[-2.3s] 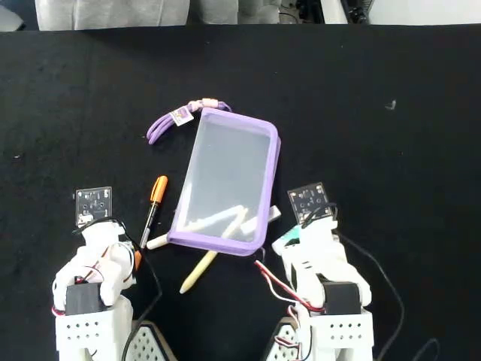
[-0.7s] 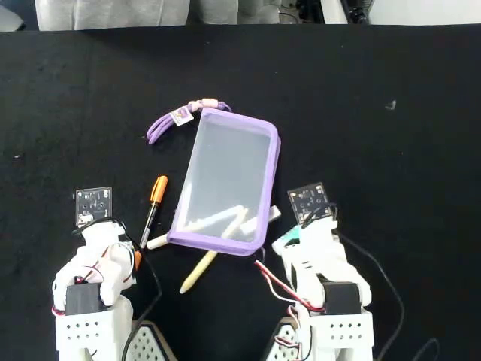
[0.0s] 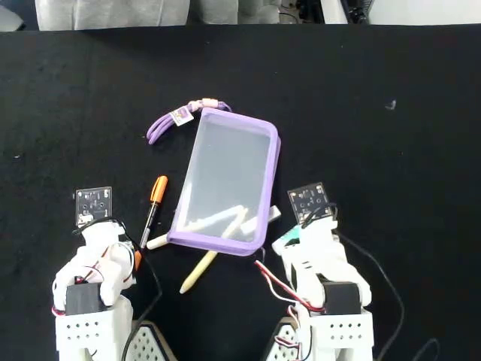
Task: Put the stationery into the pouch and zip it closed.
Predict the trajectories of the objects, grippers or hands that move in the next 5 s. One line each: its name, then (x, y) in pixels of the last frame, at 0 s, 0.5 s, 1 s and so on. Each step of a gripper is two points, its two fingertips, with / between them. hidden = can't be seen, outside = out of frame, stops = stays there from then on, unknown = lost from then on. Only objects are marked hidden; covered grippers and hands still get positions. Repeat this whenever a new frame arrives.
right gripper: (305, 221)/(313, 219) (305, 221)/(313, 219) (303, 205)/(319, 199) (305, 189)/(334, 176) (291, 169)/(321, 154) (252, 137)/(280, 121) (214, 104)/(238, 88) (193, 119)/(217, 97) (187, 120)/(208, 97) (188, 119)/(207, 99) (194, 120)/(206, 107)

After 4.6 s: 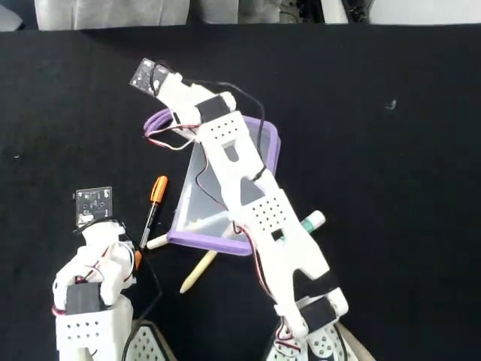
purple mesh zipper pouch: (225, 181) (225, 182) (233, 186) (236, 188) (252, 199) (268, 206) (272, 207) (273, 207) (277, 210) (271, 203) (265, 192)
right gripper: (188, 120)/(207, 100) (195, 120)/(206, 108) (201, 121)/(207, 115) (216, 113)/(223, 107) (223, 121)/(230, 115) (225, 126)/(231, 120) (220, 129)/(226, 122) (214, 132)/(220, 125) (214, 131)/(220, 124) (213, 111)/(219, 104) (211, 87)/(218, 80)

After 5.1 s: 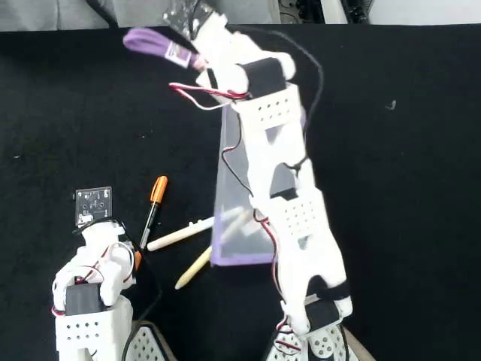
purple mesh zipper pouch: (260, 183) (247, 137) (235, 115) (226, 128) (218, 145) (223, 168) (241, 172) (236, 169) (232, 165) stops
right gripper: (210, 74)/(218, 66) (206, 41)/(214, 33) (192, 39)/(199, 31) (164, 84)/(170, 76) (146, 137)/(151, 128) (172, 209)/(177, 200) (198, 231)/(203, 222) (193, 219)/(200, 208) (188, 206)/(196, 195) (187, 194)/(197, 183) (190, 182)/(201, 172)

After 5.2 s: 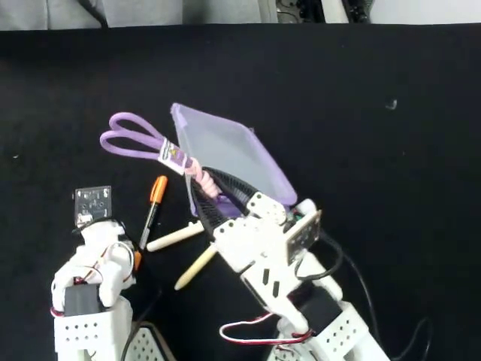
purple mesh zipper pouch: (232, 162) (232, 165) (232, 164) (230, 157) (232, 151) (232, 152) (232, 151) (232, 150) (232, 150) (234, 145) (236, 141)
left gripper: (98, 238)/(105, 238) (147, 226)/(158, 230) (159, 222)/(179, 230) (156, 207)/(204, 227) (143, 188)/(188, 199) (150, 179)/(192, 192) (151, 182)/(193, 193) (155, 189)/(197, 200) (160, 195)/(201, 208) (163, 179)/(201, 197) (167, 164)/(201, 186)
right gripper: (192, 177)/(203, 167) (194, 178)/(205, 169) (192, 176)/(204, 166) (184, 166)/(196, 157) (187, 163)/(199, 154) stops

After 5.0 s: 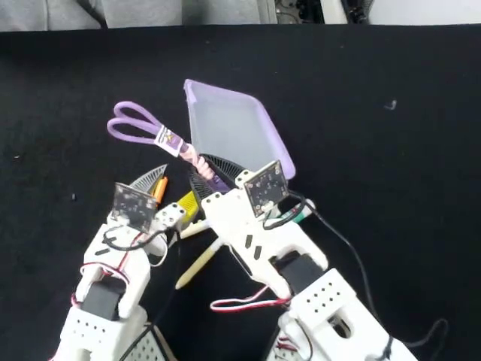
purple mesh zipper pouch: (236, 141) (234, 138) (223, 133) (213, 132) (212, 132) (213, 133) (210, 135) (209, 136) stops
left gripper: (167, 164)/(201, 186) (172, 163)/(198, 182) (170, 163)/(176, 167) (158, 159)/(163, 162) (158, 158)/(163, 161) (157, 158)/(162, 161) (154, 157)/(159, 161) (151, 157)/(157, 160) stops
right gripper: (189, 164)/(200, 154) (188, 164)/(200, 155) (193, 161)/(205, 153) (224, 145)/(234, 141) (262, 136)/(273, 134) (289, 135)/(300, 133) (320, 131)/(329, 130) (328, 132)/(338, 131) (307, 143)/(319, 140) (285, 155)/(301, 149) (272, 162)/(289, 154)

